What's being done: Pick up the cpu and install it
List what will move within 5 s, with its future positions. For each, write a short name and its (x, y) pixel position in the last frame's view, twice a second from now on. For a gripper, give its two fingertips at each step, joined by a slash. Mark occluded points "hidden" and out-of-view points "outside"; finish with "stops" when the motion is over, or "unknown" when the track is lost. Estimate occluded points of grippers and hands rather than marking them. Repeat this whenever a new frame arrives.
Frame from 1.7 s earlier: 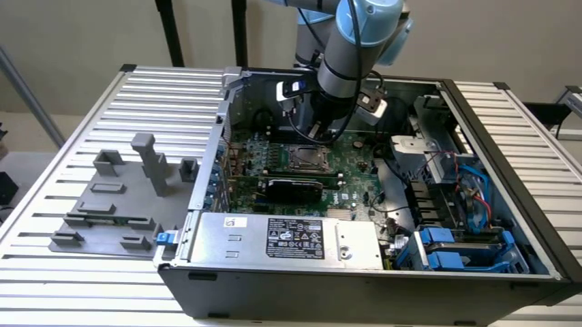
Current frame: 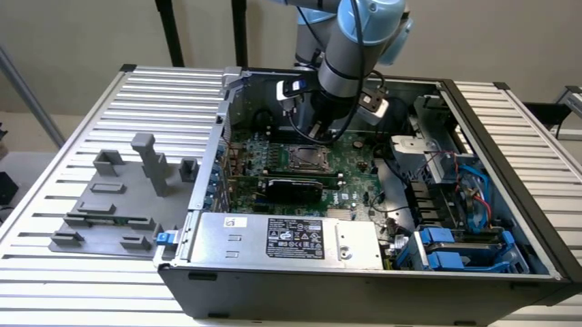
gripper: (314, 143)/(314, 143) (315, 146)/(315, 146) (316, 148)/(316, 147) (315, 149)/(316, 149) (312, 152)/(312, 152) (307, 157)/(307, 157) (302, 158)/(302, 158) (293, 157)/(293, 157) stops

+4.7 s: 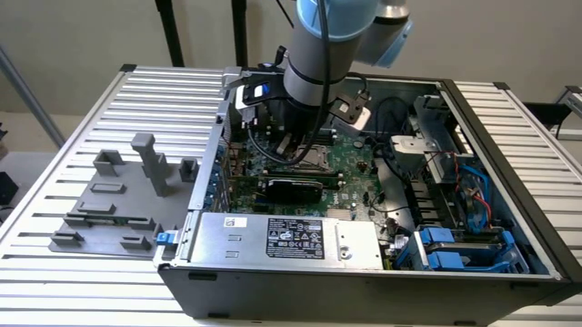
gripper: (290, 156)/(290, 155) (291, 157)/(291, 156) (291, 157)/(291, 157) (290, 160)/(291, 160) (290, 163)/(290, 163) (289, 165)/(289, 165) stops

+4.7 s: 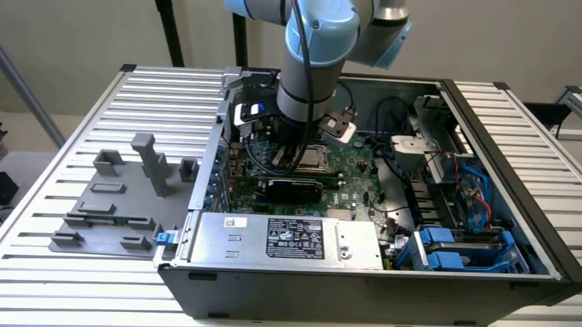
gripper: (285, 167)/(286, 167) (285, 167)/(285, 167) (285, 166)/(285, 166) (285, 166)/(285, 166) (284, 165)/(284, 165) (285, 159)/(285, 158) (285, 150)/(285, 150) (289, 147)/(289, 147) (291, 151)/(292, 151) (292, 155)/(292, 155) (291, 158)/(291, 158)

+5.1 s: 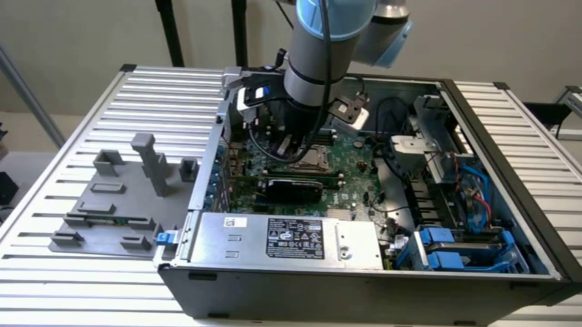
gripper: (290, 159)/(290, 158) (285, 161)/(285, 161) (283, 163)/(283, 163) stops

